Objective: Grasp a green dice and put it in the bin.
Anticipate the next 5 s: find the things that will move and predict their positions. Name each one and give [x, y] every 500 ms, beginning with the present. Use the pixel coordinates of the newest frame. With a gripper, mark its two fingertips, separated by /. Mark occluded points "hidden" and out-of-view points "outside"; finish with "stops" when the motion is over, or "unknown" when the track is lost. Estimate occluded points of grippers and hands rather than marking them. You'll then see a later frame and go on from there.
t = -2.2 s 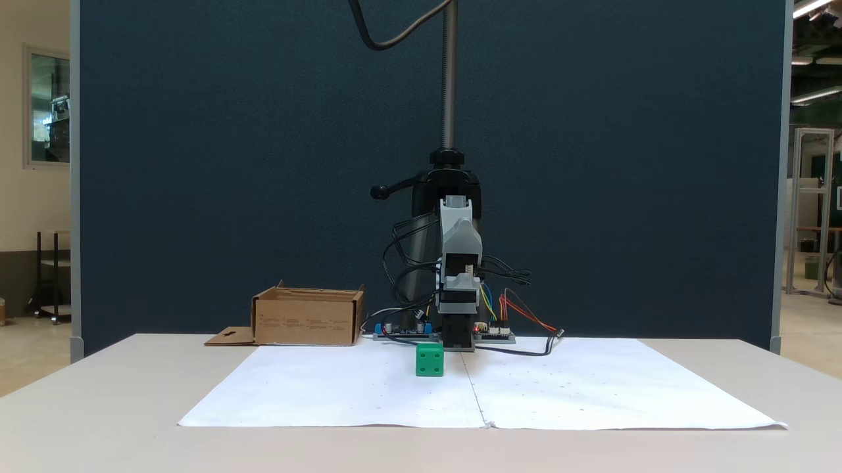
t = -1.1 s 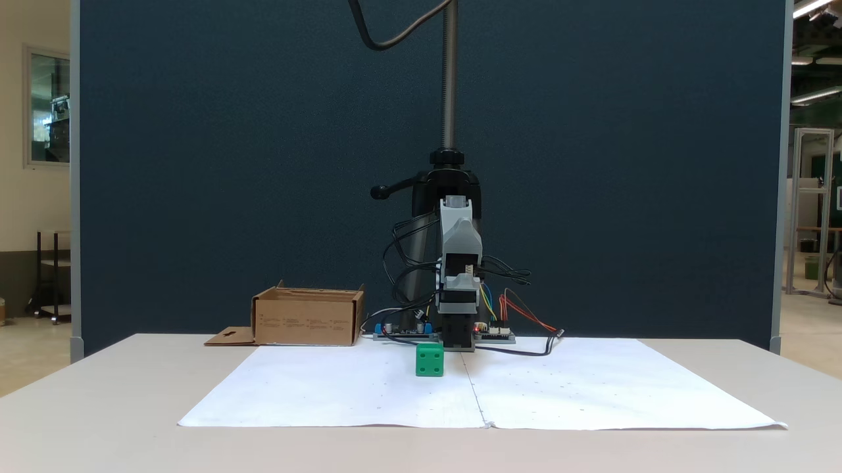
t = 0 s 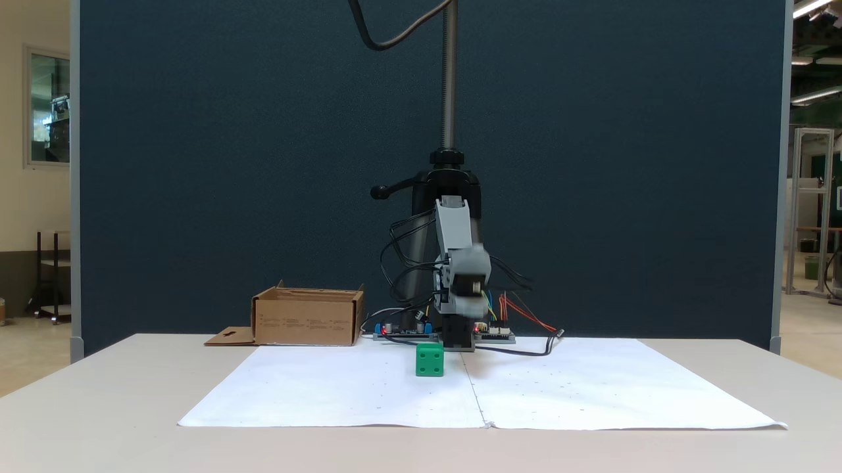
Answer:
grey robot gripper: [479, 248]/[478, 307] [472, 276]/[468, 322] [469, 292]/[465, 314] [464, 288]/[459, 302] [455, 271]/[449, 289] [431, 277]/[433, 286] [430, 281]/[433, 287] [430, 291]/[433, 294] [431, 303]/[433, 304] [432, 316]/[434, 314] [434, 329]/[435, 325]

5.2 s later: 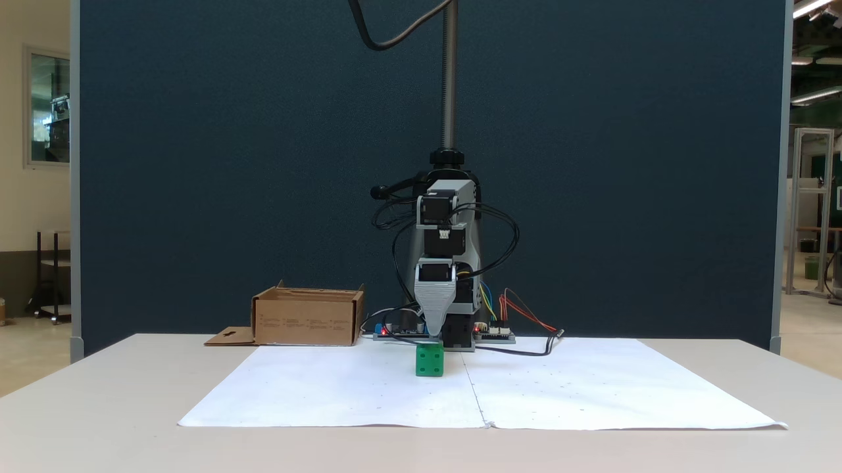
green dice: [429, 360] [429, 360] [429, 360] [429, 360] [429, 360] [429, 360] [429, 360] [429, 360] [430, 359] [420, 319] [357, 258]
grey robot gripper: [434, 334]/[435, 330] [434, 345]/[437, 341] [436, 348]/[438, 345] [437, 351]/[438, 348] [433, 359]/[435, 355] [428, 371]/[431, 365] [428, 375]/[431, 368] [423, 377]/[428, 369] [423, 376]/[428, 368] [408, 333]/[420, 329] [333, 267]/[364, 269]

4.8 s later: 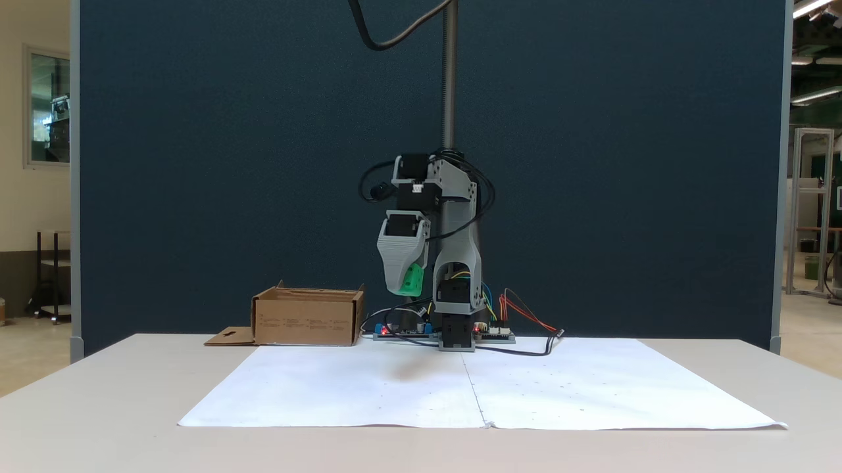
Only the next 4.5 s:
green dice: [409, 280] [333, 261] hidden hidden hidden hidden hidden hidden hidden hidden
grey robot gripper: [393, 290]/[410, 290] [312, 269]/[344, 273] [294, 273]/[331, 280] [288, 262]/[328, 279] [309, 252]/[345, 281] [422, 290]/[432, 319] [465, 336]/[463, 358] [459, 356]/[459, 358] [460, 300]/[460, 304] [462, 245]/[462, 250]

